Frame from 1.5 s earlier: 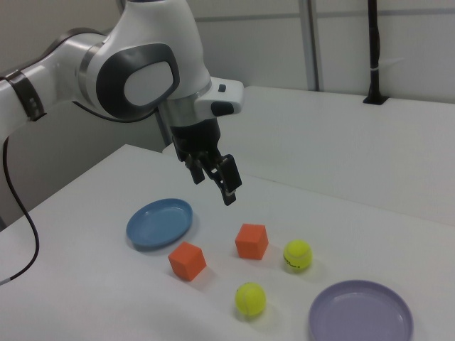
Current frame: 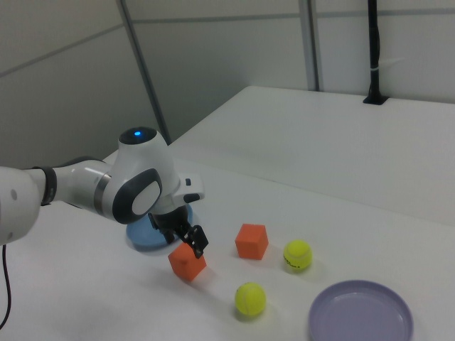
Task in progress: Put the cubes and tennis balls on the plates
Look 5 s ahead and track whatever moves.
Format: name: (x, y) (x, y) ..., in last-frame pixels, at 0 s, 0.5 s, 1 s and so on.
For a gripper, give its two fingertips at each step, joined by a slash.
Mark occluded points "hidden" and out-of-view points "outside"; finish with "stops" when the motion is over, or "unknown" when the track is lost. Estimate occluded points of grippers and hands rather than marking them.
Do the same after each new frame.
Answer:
orange cube: (187, 261) (187, 261) (187, 261) (177, 237) (168, 212) (163, 206) (163, 214) (162, 221) stops
gripper: (200, 255)/(173, 242) (195, 261)/(168, 248) (199, 266)/(172, 254) (197, 261)/(178, 253) (181, 211)/(163, 204) (170, 218)/(154, 213) (168, 220)/(151, 214) (177, 202)/(154, 192) (235, 203)/(206, 199) (262, 218)/(229, 213) (262, 227)/(229, 220)

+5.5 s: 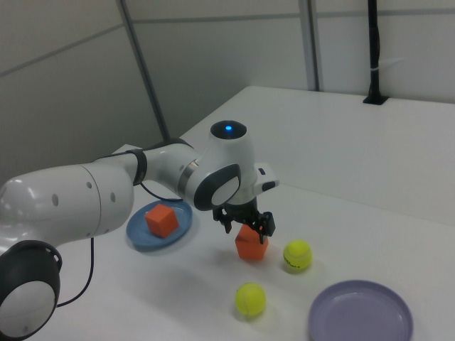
orange cube: (252, 242) (242, 226) (232, 211) (210, 205) (179, 206) (152, 207) (154, 208) (156, 208) (156, 208) (156, 208) hidden
gripper: (262, 241)/(231, 232) (269, 247)/(238, 238) (259, 237)/(239, 231) (199, 191)/(180, 186) (162, 201)/(144, 198) (165, 212)/(147, 208) (170, 209)/(146, 205) (164, 186)/(136, 181) (220, 228)/(192, 215) (254, 280)/(227, 260) (259, 299)/(232, 279)

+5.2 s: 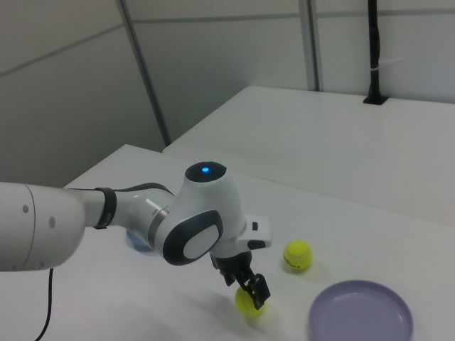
plain yellow tennis ball: (250, 300) (261, 287) (279, 283) (307, 291) (335, 300) (345, 303) stops
yellow tennis ball with black logo: (298, 255) (298, 255) (298, 255) (298, 255) (298, 255) (298, 255) (298, 255) (298, 255) (323, 260) (352, 266) (380, 273)
gripper: (260, 305)/(234, 285) (265, 311)/(246, 295) (319, 281)/(300, 263) (352, 310)/(332, 289) (358, 315)/(337, 293) (353, 269)/(325, 242) (310, 248)/(283, 226) (304, 255)/(280, 234) (305, 267)/(287, 251) (320, 248)/(302, 232) (386, 291)/(366, 268)

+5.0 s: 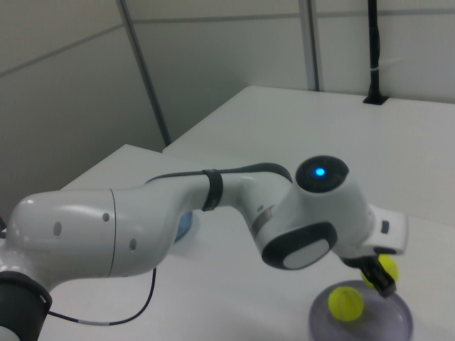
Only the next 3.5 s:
plain yellow tennis ball: (346, 304) (344, 304) (332, 305) stops
yellow tennis ball with black logo: (380, 271) (381, 301) (383, 310) (384, 313) stops
gripper: (384, 287)/(364, 265) (386, 320)/(367, 296) (377, 307)/(349, 273) (296, 234)/(268, 207) (240, 207)/(213, 187) (231, 201)/(204, 182) (225, 202)/(198, 184) (224, 200)/(197, 181)

